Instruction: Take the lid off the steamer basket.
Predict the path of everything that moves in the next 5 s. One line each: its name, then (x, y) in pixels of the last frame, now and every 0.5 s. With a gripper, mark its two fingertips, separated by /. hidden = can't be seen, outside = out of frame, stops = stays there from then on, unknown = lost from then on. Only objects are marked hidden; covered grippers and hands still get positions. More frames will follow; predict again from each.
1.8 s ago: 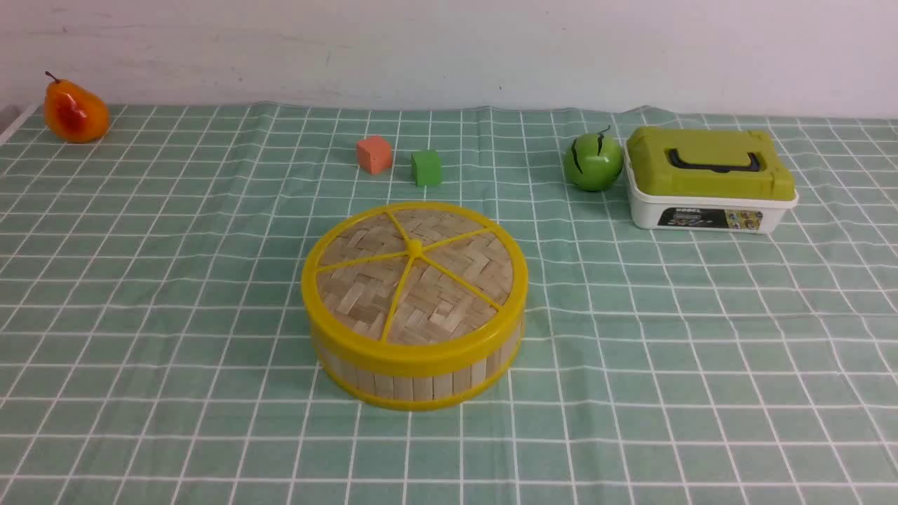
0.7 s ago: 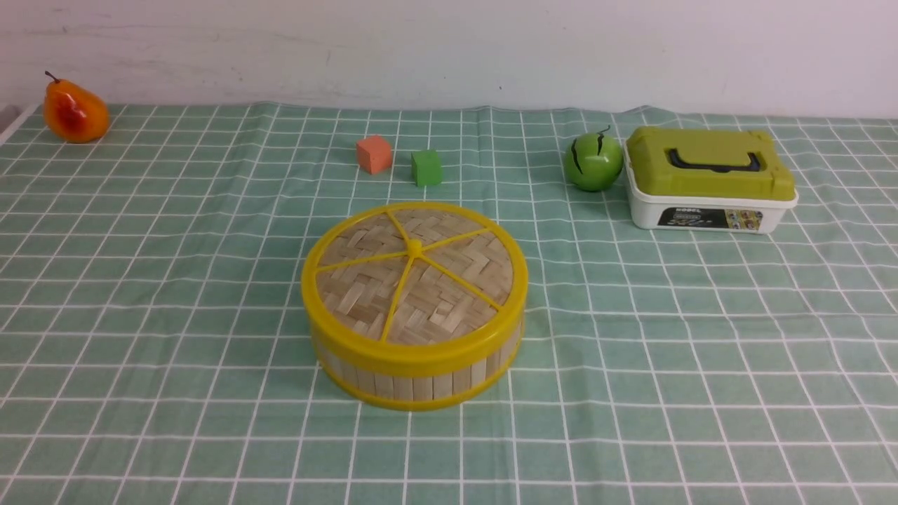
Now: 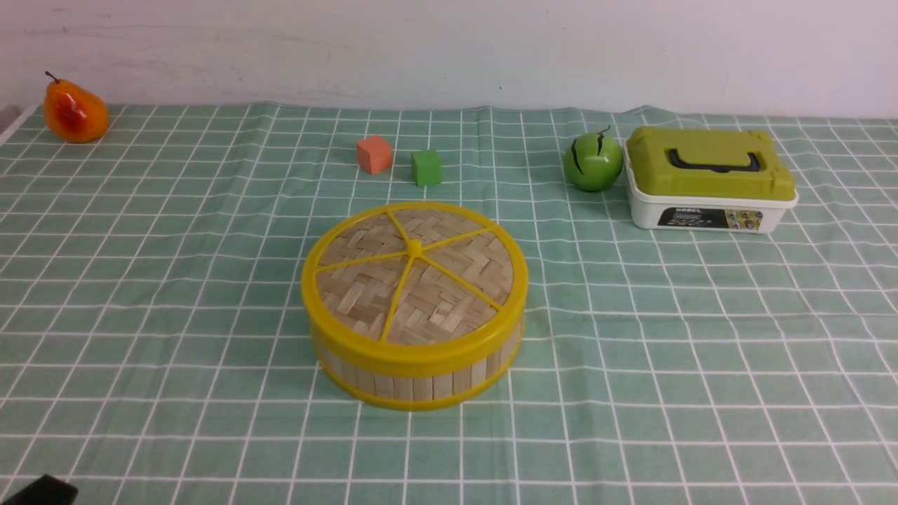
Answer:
yellow-rimmed woven bamboo lid: (414, 282) (414, 282) (414, 282) (414, 282) (414, 282) (414, 282) (414, 282) (414, 282) (414, 282) (376, 291) (281, 315)
robot's left gripper: outside/(65, 501) (56, 491)/(31, 463) outside (207, 311)/(207, 311) (360, 221)/(360, 221) (410, 226)/(425, 227) (389, 250)/(421, 255) (393, 251)/(422, 256) (403, 252)/(420, 255) (402, 236)/(415, 239) (207, 100)/(223, 100)

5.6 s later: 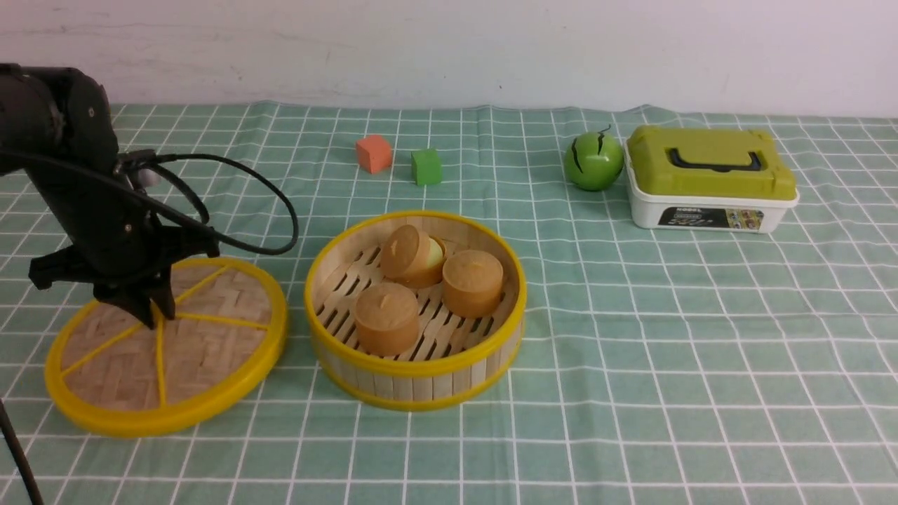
yellow-rimmed woven bamboo lid: (167, 344) (188, 346) stops
robot's left gripper: (155, 314)/(169, 311) (179, 319)/(208, 310) (138, 222)/(147, 221) (8, 188)/(8, 188) outside outside outside outside outside stops

